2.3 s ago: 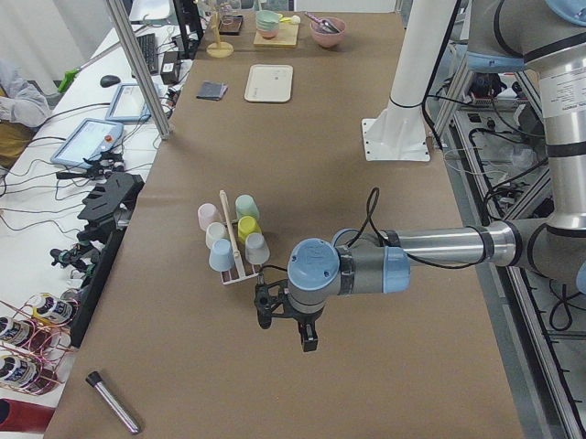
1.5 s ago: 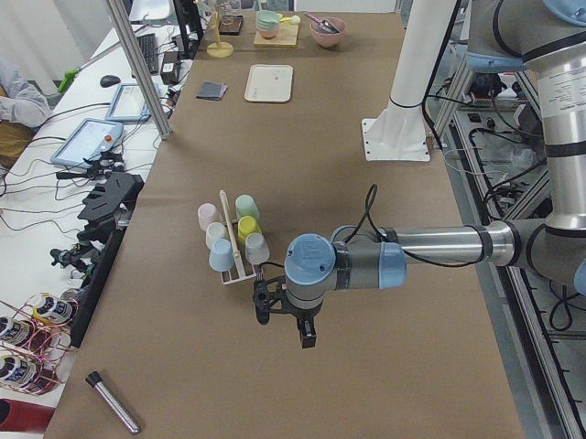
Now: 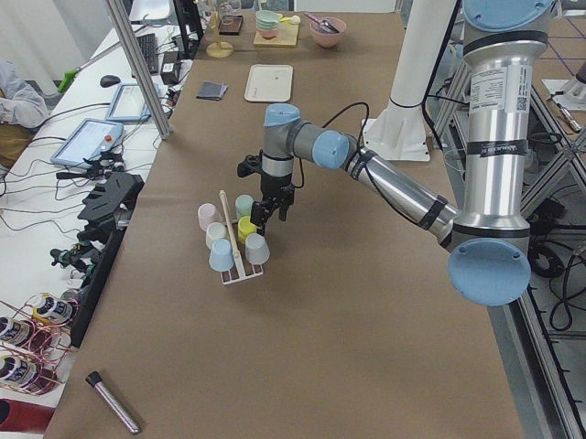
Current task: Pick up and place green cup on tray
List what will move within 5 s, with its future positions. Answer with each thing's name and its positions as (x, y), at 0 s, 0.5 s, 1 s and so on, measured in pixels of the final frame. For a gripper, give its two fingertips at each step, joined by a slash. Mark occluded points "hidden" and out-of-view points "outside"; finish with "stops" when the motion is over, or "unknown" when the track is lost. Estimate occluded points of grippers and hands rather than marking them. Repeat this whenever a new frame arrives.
robot's left gripper: (261, 234)/(281, 221) (255, 209)/(280, 211) (243, 182)/(269, 194) (232, 168)/(255, 183) (230, 170)/(251, 185) (229, 181)/(250, 195) (230, 186)/(249, 199) (232, 191)/(251, 204) (232, 197)/(252, 209) (235, 192)/(255, 204) (244, 186)/(264, 198)
robot's right gripper: (285, 0)/outside (283, 22)/(282, 15) (277, 48)/(275, 39) (271, 61)/(270, 52) (271, 65)/(270, 56) (269, 68)/(269, 60) (269, 69)/(269, 63) (271, 68)/(271, 64) (271, 66)/(271, 66) (266, 58)/(267, 58) (261, 50)/(261, 50)

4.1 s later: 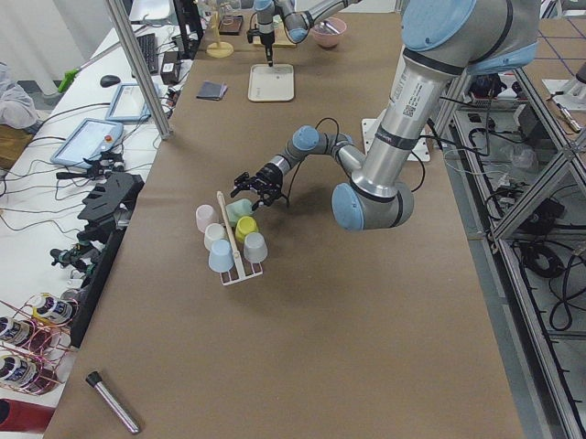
cream rectangular tray: (271, 82) (265, 80) (258, 78) (255, 88) (257, 116) (261, 123) (265, 129) (268, 135) stops
robot's left gripper: (233, 197)/(252, 209) (236, 191)/(256, 203) (246, 188)/(266, 200) (252, 196)/(271, 210) (248, 192)/(264, 207) (246, 197)/(261, 213) (242, 202)/(256, 219) (239, 196)/(253, 214) (237, 194)/(250, 212) (235, 198)/(248, 217) (235, 201)/(248, 220)
robot's right gripper: (271, 66)/(271, 66) (266, 56)/(266, 56) (260, 50)/(260, 50) (256, 69)/(256, 69) (262, 95)/(262, 95) (266, 107)/(267, 107) (269, 111)/(270, 111) (271, 112)/(271, 112) (273, 114)/(273, 114) (272, 114)/(273, 111) (259, 95)/(263, 91)

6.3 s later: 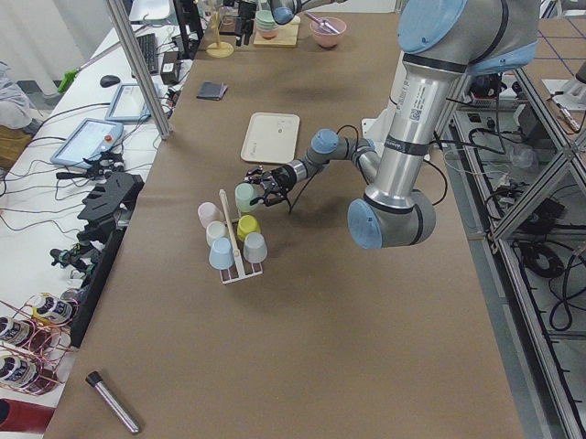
pale green cup: (245, 198) (255, 181) (264, 163) (273, 146) (279, 131) (273, 126) (266, 120) (264, 124) (265, 126) stops
robot's left gripper: (240, 187)/(250, 203) (249, 170)/(261, 186) (275, 172)/(288, 186) (284, 159)/(291, 162) (279, 137)/(285, 132) (272, 125)/(278, 117) (266, 130)/(269, 120) (265, 136)/(267, 126) (266, 134)/(268, 124) (269, 136)/(271, 126) (271, 136)/(273, 126)
robot's right gripper: (239, 48)/(246, 47) (253, 34)/(257, 31) (266, 18)/(266, 12) outside outside outside outside outside outside (292, 7)/outside (292, 9)/(294, 1)

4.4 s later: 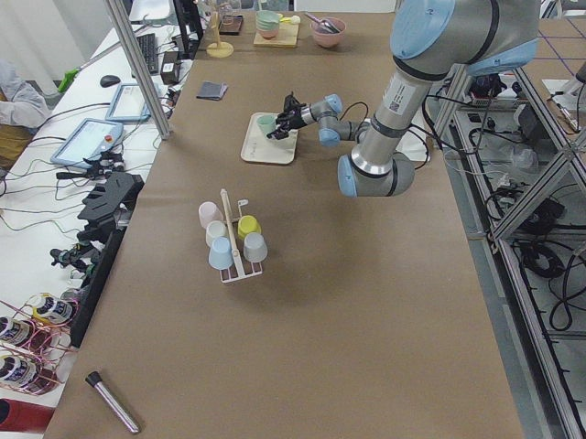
robot's left gripper: (269, 136)/(270, 127) (271, 136)/(273, 126) (274, 137)/(276, 123) (283, 136)/(286, 122) (287, 128)/(293, 114) (282, 117)/(292, 104) (261, 126)/(272, 113) (239, 147)/(252, 133) (220, 199)/(237, 182) (214, 245)/(232, 224) (236, 277)/(251, 249)

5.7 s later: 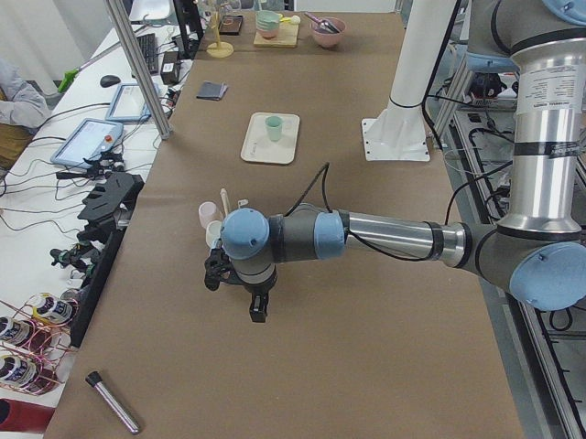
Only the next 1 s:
robot's left gripper: (263, 312)/(268, 278) (270, 328)/(273, 291) (271, 329)/(273, 293)

